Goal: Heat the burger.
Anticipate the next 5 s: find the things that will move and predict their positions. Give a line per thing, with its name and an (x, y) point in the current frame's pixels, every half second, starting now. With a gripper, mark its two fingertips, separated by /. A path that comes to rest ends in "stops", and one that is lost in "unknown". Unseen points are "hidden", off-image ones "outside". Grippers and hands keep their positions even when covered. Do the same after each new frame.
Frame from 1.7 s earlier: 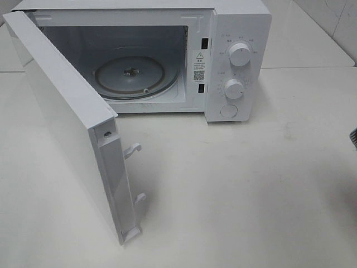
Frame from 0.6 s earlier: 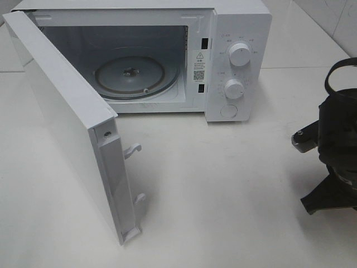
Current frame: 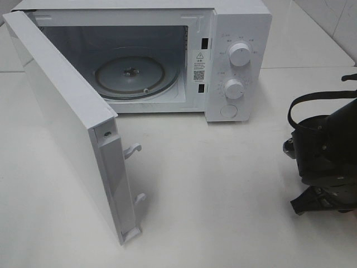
right gripper: (344, 209)/(350, 197) (335, 204)/(346, 193) (330, 203)/(329, 193) (341, 209)/(324, 200) outside outside outside outside outside outside outside

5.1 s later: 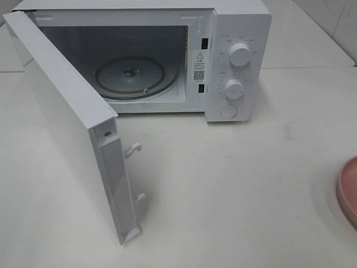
white microwave door: (71, 123) (71, 123) (71, 123) (71, 123) (71, 123) (85, 114) (112, 88) (118, 72) (118, 71) (118, 68) (118, 68)
left gripper: outside outside outside outside (13, 93)/(24, 122) (42, 91)/(51, 119) (88, 79)/(99, 105) (131, 68)/(145, 90) (165, 62)/(185, 83) (183, 67)/(205, 86) (180, 79)/(198, 98)

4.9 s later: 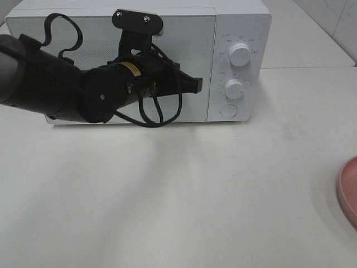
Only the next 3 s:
left gripper: (178, 68)/(201, 85) (184, 127)/(189, 149) outside outside outside outside outside

